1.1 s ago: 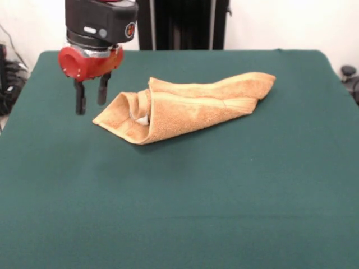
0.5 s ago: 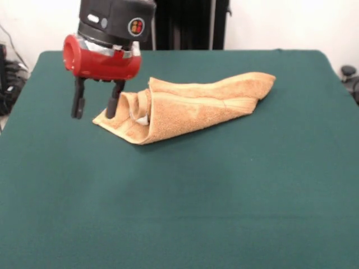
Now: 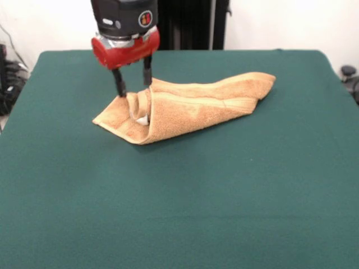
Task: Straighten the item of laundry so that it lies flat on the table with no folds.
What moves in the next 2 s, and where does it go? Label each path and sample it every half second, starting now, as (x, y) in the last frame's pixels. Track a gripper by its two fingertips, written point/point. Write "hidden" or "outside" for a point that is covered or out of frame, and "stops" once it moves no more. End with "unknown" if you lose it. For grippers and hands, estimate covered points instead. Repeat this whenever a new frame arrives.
gripper: (110, 105)/(131, 99) (126, 74)/(142, 62) (101, 73)/(118, 63) (77, 85)/(96, 78) (92, 95)/(109, 88)

